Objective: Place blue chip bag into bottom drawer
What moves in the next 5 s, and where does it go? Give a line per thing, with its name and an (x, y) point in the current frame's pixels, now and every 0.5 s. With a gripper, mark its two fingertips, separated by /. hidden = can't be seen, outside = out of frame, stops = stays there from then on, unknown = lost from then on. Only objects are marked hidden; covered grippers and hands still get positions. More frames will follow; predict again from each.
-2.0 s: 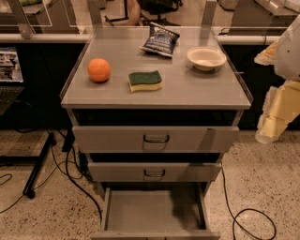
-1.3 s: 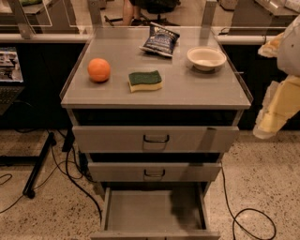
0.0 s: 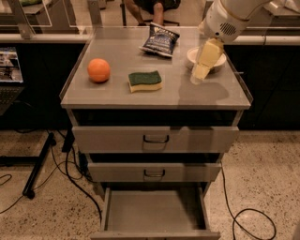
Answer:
blue chip bag: (160, 41) (160, 43) (161, 44) (161, 48) (162, 57) stops
robot gripper: (195, 82)/(199, 28) (191, 77)/(197, 28) (187, 72)/(195, 28) (184, 69)/(193, 28) (184, 69)/(193, 28) (173, 70)/(182, 31) (164, 72)/(174, 35) (157, 75)/(167, 39) (157, 79)/(166, 42) (160, 83)/(169, 46) (161, 82)/(168, 51)

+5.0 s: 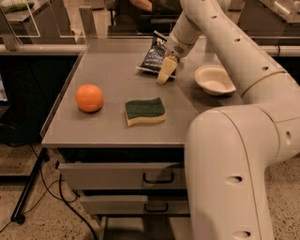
blue chip bag: (160, 56) (160, 55) (161, 54) (163, 55) (170, 57) (176, 58) (179, 59) (182, 59) (182, 64) (180, 69) (184, 76)
robot gripper: (161, 82)/(168, 51) (163, 73)/(166, 58) (163, 70)/(166, 60) (166, 69)/(169, 59) (175, 68)/(177, 55) (182, 67)/(183, 53) (188, 68)/(188, 52) (194, 69)/(193, 51) (194, 74)/(193, 55) (193, 79)/(192, 59) (193, 89)/(197, 67)

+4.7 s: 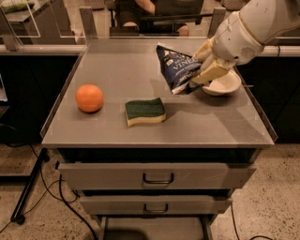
blue chip bag: (181, 70) (186, 80) (184, 93) (179, 109) (167, 120) (168, 120) (168, 120) (176, 141) (180, 158) (183, 168) (184, 180)
robot gripper: (193, 80)/(193, 60) (193, 94)/(199, 71) (190, 110)/(197, 86) (183, 129)/(191, 105) (172, 143)/(180, 117) (172, 143)/(181, 117) (172, 143)/(181, 117) (177, 164)/(187, 142) (180, 181)/(190, 162) (181, 189)/(192, 173) (181, 198)/(192, 184)

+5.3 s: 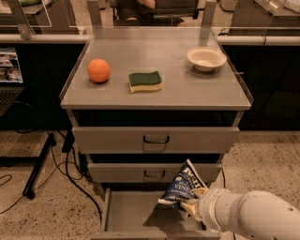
blue chip bag: (184, 188) (182, 192) (180, 192) (178, 189) (178, 192) (178, 193) (179, 195) (181, 196) (181, 201) (182, 205) (181, 208)
robot gripper: (181, 204)/(192, 191) (180, 206)/(191, 194) (178, 204)/(189, 193) (176, 201)/(186, 192) (176, 201)/(185, 194) (177, 202)/(185, 195) (178, 203)/(186, 195) (179, 204)/(187, 197) (180, 207)/(186, 200) (181, 211)/(186, 203) (180, 212)/(185, 204)

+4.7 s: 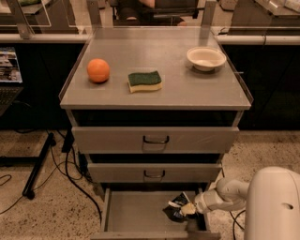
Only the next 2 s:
blue chip bag: (182, 207) (180, 208) (179, 211) (179, 213) (179, 216)

